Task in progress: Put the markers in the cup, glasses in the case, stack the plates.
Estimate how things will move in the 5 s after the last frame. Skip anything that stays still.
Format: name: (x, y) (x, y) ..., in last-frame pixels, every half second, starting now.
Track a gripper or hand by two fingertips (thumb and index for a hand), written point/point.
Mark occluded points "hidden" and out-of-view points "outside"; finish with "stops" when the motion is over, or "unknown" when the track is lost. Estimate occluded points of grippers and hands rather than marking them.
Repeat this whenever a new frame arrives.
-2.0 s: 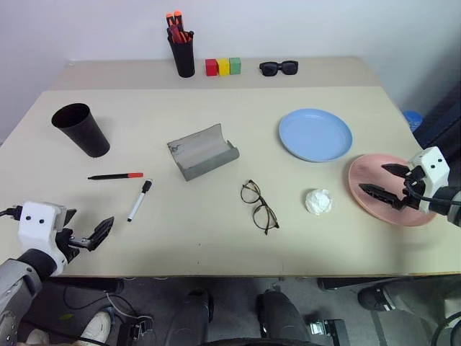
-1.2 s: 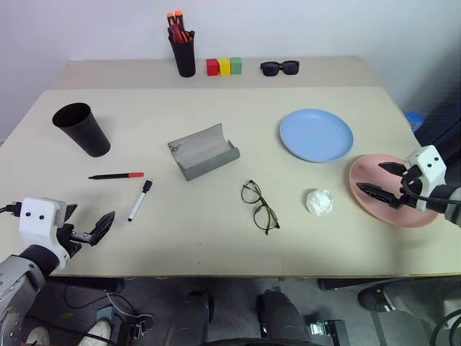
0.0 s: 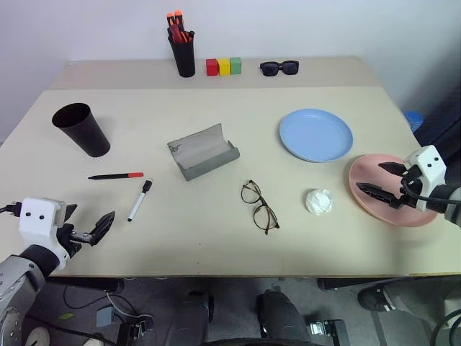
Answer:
left gripper: (78, 205)/(115, 211) (89, 200)/(125, 207) (134, 173)/(166, 184) (127, 175)/(158, 186) (140, 167)/(170, 177) (138, 169)/(167, 177) (120, 181)/(148, 188) (119, 187)/(148, 193) (134, 192)/(163, 197) (130, 197)/(156, 203) (135, 200)/(140, 201)
right gripper: (378, 164)/(356, 183) (371, 160)/(349, 180) (307, 171)/(292, 198) (303, 170)/(287, 197) (267, 175)/(252, 206) (259, 174)/(245, 205) (261, 173)/(247, 204) (261, 173)/(247, 204) (259, 171)/(245, 203) (246, 178)/(234, 210) (246, 178)/(234, 210)

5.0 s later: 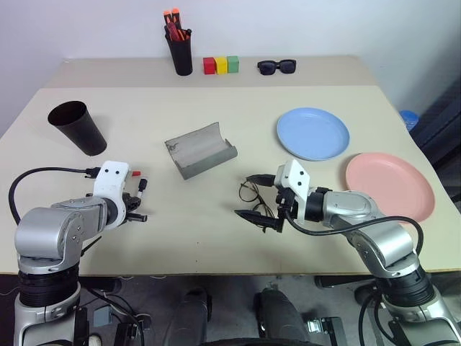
white marker with black cap: (138, 199) (112, 128) (46, 77) (40, 80) hidden hidden hidden (71, 135) (71, 135) (71, 135) hidden
black marker with red cap: (113, 174) (113, 174) (113, 174) (112, 174) (106, 175) (103, 176) stops
gray glasses case: (203, 152) (203, 152) (202, 152) (197, 149) (194, 149) (191, 149) stops
thin-framed clear eyeglasses: (259, 207) (259, 207) (259, 206) (256, 203) (253, 201) (250, 201) stops
blue plate: (316, 135) (316, 135) (315, 134) (312, 131) (307, 130) (303, 129) stops
left gripper: (135, 200)/(140, 201) (111, 134)/(116, 135) (48, 84)/(53, 82) (40, 89)/(51, 86) (31, 99)/(65, 89) (52, 110)/(89, 108) (88, 130)/(119, 143) (99, 165)/(120, 186) (87, 174)/(101, 189) (84, 172)/(95, 180) (87, 149)/(109, 163)
right gripper: (246, 178)/(234, 210) (241, 158)/(225, 187) (225, 125)/(203, 152) (210, 119)/(187, 147) (209, 121)/(185, 149) (222, 124)/(199, 152) (236, 134)/(217, 163) (227, 161)/(214, 195) (228, 170)/(218, 206) (228, 172)/(218, 208) (228, 174)/(219, 211)

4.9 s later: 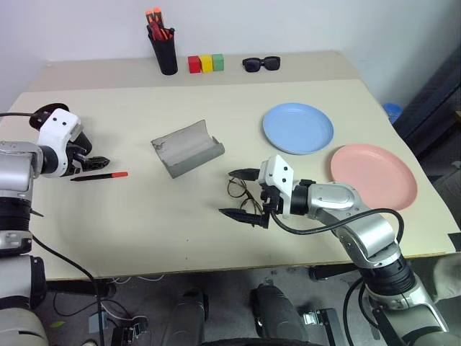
black marker with red cap: (99, 177) (105, 174) (105, 174) (105, 174) (102, 171) (35, 90) (22, 76) (28, 87) (35, 100) (44, 120) (54, 136)
left gripper: (88, 148)/(110, 161) (83, 155)/(103, 172) (102, 159)/(103, 179) (104, 162)/(105, 180) (98, 165)/(98, 173) (39, 101)/(43, 101) (28, 90)/(34, 88) (32, 96)/(38, 94) (61, 101)/(72, 101) (131, 104)/(150, 114) (197, 118)/(220, 139)
right gripper: (228, 174)/(218, 210) (229, 177)/(220, 214) (226, 179)/(217, 215) (227, 178)/(217, 214) (226, 177)/(216, 214) (215, 143)/(200, 178) (212, 131)/(194, 162) (212, 131)/(191, 161) (219, 139)/(200, 169) (236, 156)/(223, 189) (261, 174)/(256, 211)
human hand: outside outside outside outside outside (459, 115)/(457, 123) (454, 116)/(452, 125) (451, 116)/(449, 125) (448, 113)/(447, 121) (443, 106)/(447, 112) (444, 102)/(451, 106)

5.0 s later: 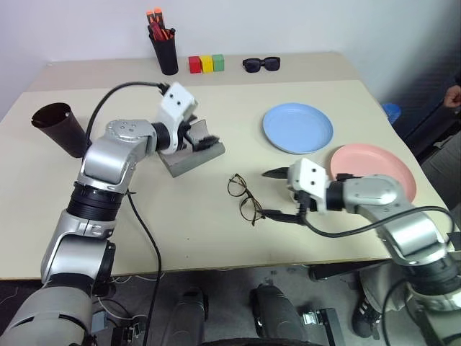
white marker with black cap: (72, 135) (79, 132) (81, 130) (81, 130) (81, 130) (81, 130) (81, 130) (81, 130) (81, 130) (81, 130) (73, 133)
black marker with red cap: (54, 136) (60, 133) (61, 132) (64, 131) (61, 132) (61, 132) (61, 132) (61, 132) (61, 132) (61, 132) (52, 136)
gray glasses case: (187, 149) (191, 149) (187, 152) (180, 180) (186, 186) (188, 185) (188, 185) (188, 185) (188, 185) (188, 185) (184, 187)
thin-framed clear eyeglasses: (246, 199) (248, 199) (249, 199) (249, 199) (249, 199) (249, 199) (249, 199) (249, 199) (250, 196) (250, 192) (197, 172)
left gripper: (197, 118)/(220, 139) (189, 145)/(205, 166) (182, 166)/(192, 178) (165, 197)/(169, 206) (173, 192)/(173, 210) (175, 187)/(177, 217) (168, 193)/(175, 224) (161, 199)/(173, 231) (161, 199)/(173, 230) (161, 198)/(174, 228) (123, 199)/(143, 221)
right gripper: (261, 174)/(256, 211) (276, 179)/(269, 214) (282, 172)/(271, 204) (281, 172)/(268, 203) (278, 178)/(265, 207) (270, 181)/(258, 203) (261, 186)/(253, 199) (251, 190)/(248, 194) (252, 189)/(249, 192) (253, 186)/(250, 190) (201, 164)/(199, 168)
human hand: (444, 102)/(451, 106) (448, 110)/(455, 115) (447, 113)/(456, 119) (448, 115)/(456, 123) (447, 114)/(454, 123) (446, 113)/(453, 121) (445, 113)/(452, 121) (444, 113)/(452, 121) (444, 109)/(450, 117) (443, 104)/(447, 111) (435, 106)/(438, 112)

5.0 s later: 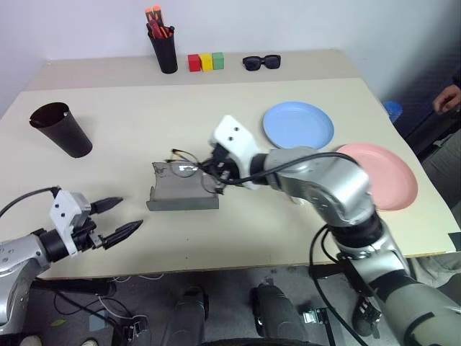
white marker with black cap: (73, 133) (73, 133) (73, 133) (73, 133) (95, 125) (87, 129) (85, 129) stops
black marker with red cap: (52, 136) (52, 136) (52, 136) (52, 136) (75, 126) (67, 130) (65, 131) stops
gray glasses case: (184, 187) (183, 187) (184, 190) (187, 191) (202, 188) (198, 191) (194, 197) (189, 203) stops
thin-framed clear eyeglasses: (197, 172) (189, 177) (188, 190) (190, 194) (203, 191) (200, 192) hidden hidden hidden hidden hidden
blue plate: (297, 127) (297, 127) (297, 127) (297, 127) (316, 132) (310, 130) (307, 129) (305, 129) (305, 129) (303, 128) (316, 117)
left gripper: (123, 199)/(143, 221) (121, 198)/(142, 221) (123, 192)/(144, 215) (125, 175)/(137, 185) (165, 148)/(171, 152) (193, 139)/(196, 142) (187, 164)/(190, 168) (181, 190)/(184, 195) (188, 193)/(191, 197) (196, 191)/(198, 195) (199, 193)/(202, 196)
right gripper: (201, 164)/(199, 168) (192, 172)/(190, 175) (191, 183)/(189, 187) (196, 165)/(185, 188) (230, 174)/(220, 202) (249, 180)/(239, 209) (248, 178)/(239, 207) (248, 175)/(238, 205) (274, 161)/(265, 184) (300, 146)/(295, 155) (308, 138)/(306, 145)
human hand: (435, 106)/(438, 112) (434, 101)/(416, 97) outside outside outside outside outside outside outside outside outside

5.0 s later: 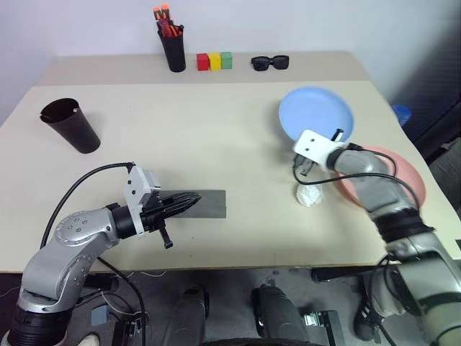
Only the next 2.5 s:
blue plate: (316, 117) (395, 160) (384, 176) (384, 176) (386, 178) (387, 180)
crumpled white paper ball: (309, 193) (309, 193) (309, 193) (307, 190) (347, 175) (371, 172)
left gripper: (199, 193)/(202, 196) (220, 185)/(223, 189) (220, 187)/(223, 191) (219, 193)/(222, 196) stops
right gripper: (308, 138)/(306, 145) (376, 180)/(372, 188) (346, 169)/(331, 197) (325, 180)/(315, 194) (356, 173)/(348, 182) (384, 160)/(370, 177)

